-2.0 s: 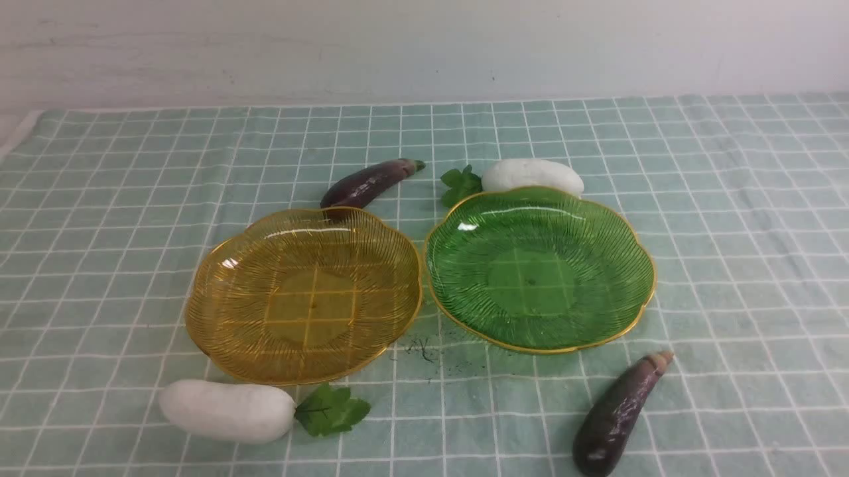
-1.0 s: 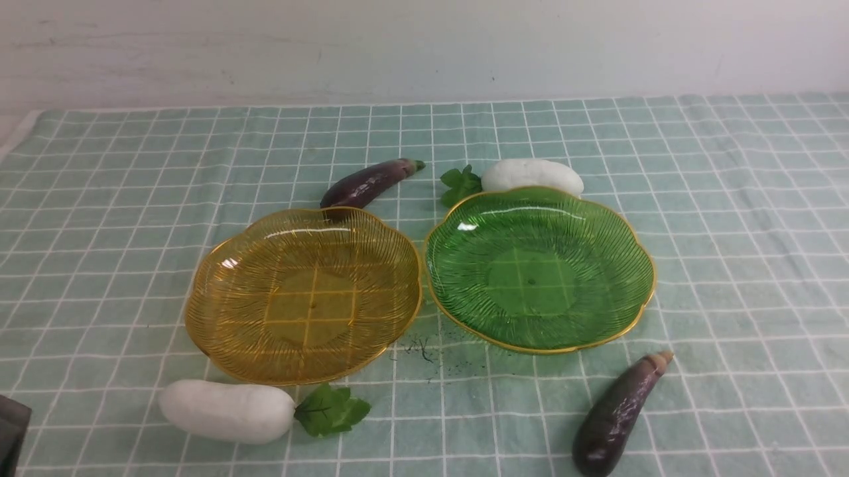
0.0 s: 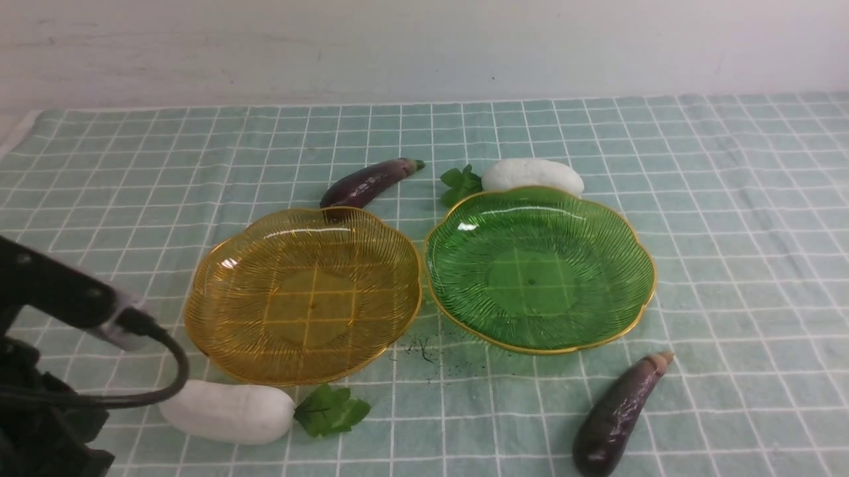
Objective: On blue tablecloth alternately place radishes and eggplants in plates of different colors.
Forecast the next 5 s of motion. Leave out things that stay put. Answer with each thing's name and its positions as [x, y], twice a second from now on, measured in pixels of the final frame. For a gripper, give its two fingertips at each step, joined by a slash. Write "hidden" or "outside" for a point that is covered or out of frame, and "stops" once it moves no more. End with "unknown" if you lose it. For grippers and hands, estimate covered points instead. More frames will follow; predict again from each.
white radish with green leaves: [249, 411] [249, 411] [249, 411] [243, 396] [256, 409] [258, 416] [262, 407] [272, 298] [277, 270] [283, 297] [285, 295]
dark purple eggplant: [617, 416] [617, 416] [617, 416] [617, 416] [617, 416] [617, 416] [617, 416] [617, 416] [617, 416] [627, 413] [659, 381]
robot's left gripper: [104, 421]/[104, 421] [194, 365]/[200, 373] [190, 379]/[211, 429] [190, 378]/[206, 430] [191, 375]/[205, 431] [211, 384]/[218, 440] [189, 465]/outside [232, 312]/[279, 322] [255, 301]/[296, 302] [234, 294]/[290, 301] [269, 160]/[270, 160]
robot's right gripper: outside [789, 393]/[789, 393] [748, 418]/[748, 418] [748, 418]/[748, 418] [750, 414]/[751, 414] [752, 412]/[752, 412] [750, 400]/[750, 400] [768, 332]/[769, 332] [653, 389]/[674, 391] [598, 401]/[664, 421] [651, 370]/[688, 378]

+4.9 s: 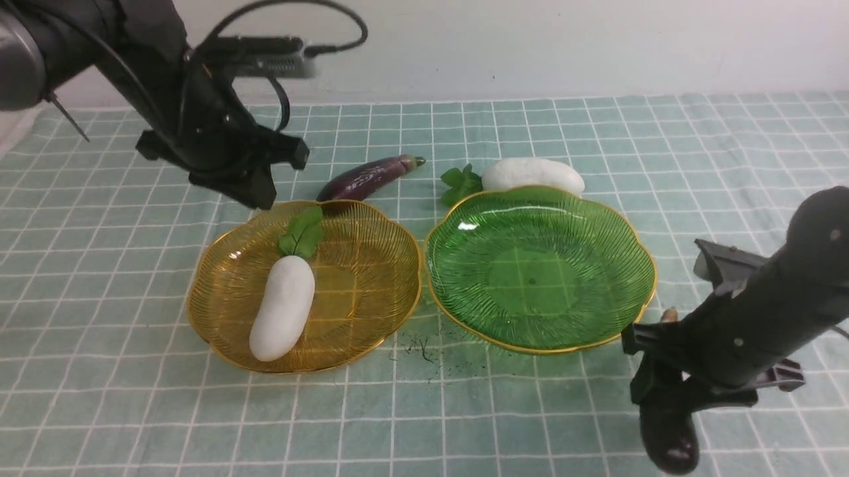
dark purple eggplant: [667, 400] [628, 306] [580, 262] [530, 290] [514, 299] [540, 286] stops
purple eggplant with green stem: [365, 182] [365, 182] [365, 182] [373, 151] [443, 113] [560, 222] [552, 246] [543, 236] stops
robot's left gripper: [265, 191]/[269, 191] [290, 111]/[303, 112] [326, 147]/[370, 153] [341, 182]/[369, 187] [435, 102]/[466, 100] [538, 246]/[573, 244] [494, 251]/[549, 253] [438, 88]/[439, 88] [380, 204]/[380, 204] [365, 238]/[365, 238] [365, 237]/[365, 237]
robot's right gripper: [642, 393]/[679, 401] [621, 197]/[656, 205] [564, 263]/[614, 271] [558, 266]/[616, 269] [630, 206]/[686, 191] [700, 178]/[765, 156] [705, 181]/[770, 157] [633, 107]/[689, 80] [547, 138]/[588, 119] [526, 181]/[552, 160] [522, 175]/[548, 154]

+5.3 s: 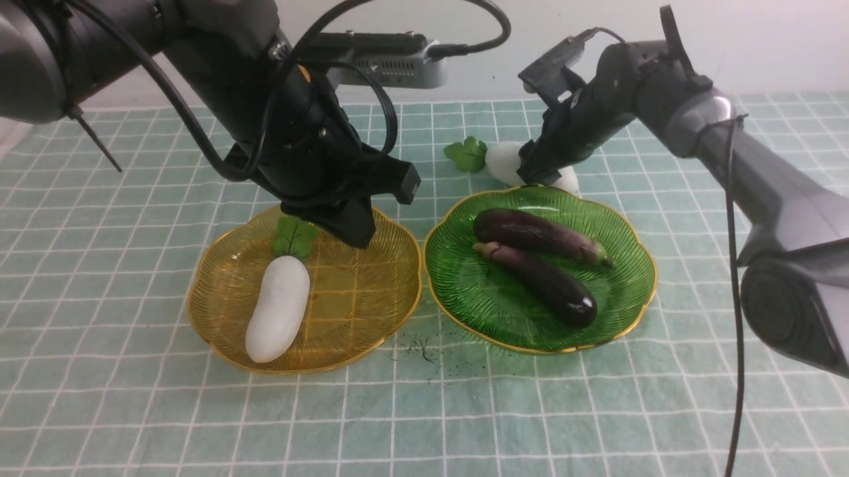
white radish with green leaves: [521, 170] [524, 166] [557, 120] hidden hidden [369, 272] [337, 283] [330, 286] stops
robot's left gripper: [365, 237]/[365, 237] [356, 235]/[356, 235] [350, 234]/[350, 234] [258, 142]/[258, 142] outside outside outside outside [28, 402]/[28, 402] [97, 398]/[97, 398] [44, 437]/[44, 437]
robot's right gripper: [526, 177]/[552, 155] [526, 177]/[554, 159] [544, 158]/[575, 144] outside [366, 120]/[410, 118] [365, 269]/[407, 269] [332, 180]/[394, 181] [581, 28]/[584, 27] outside outside outside

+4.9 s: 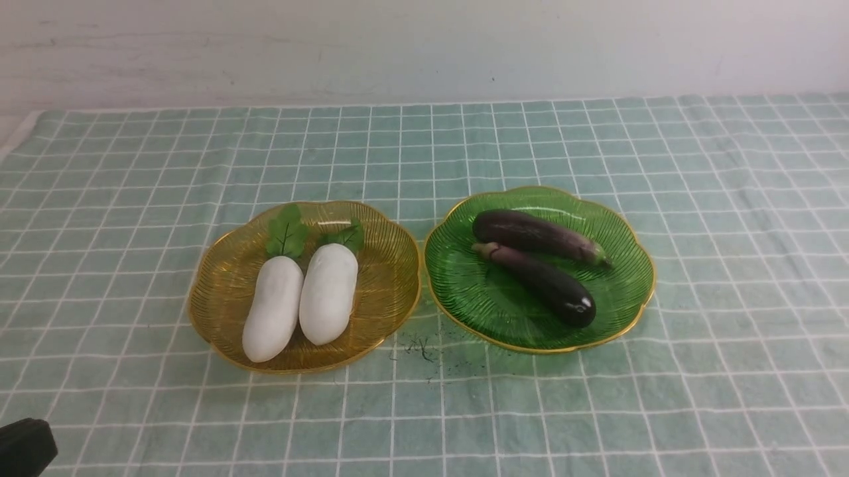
robot's left gripper: [45, 437]/[45, 437] [32, 432]/[32, 432] outside outside stops

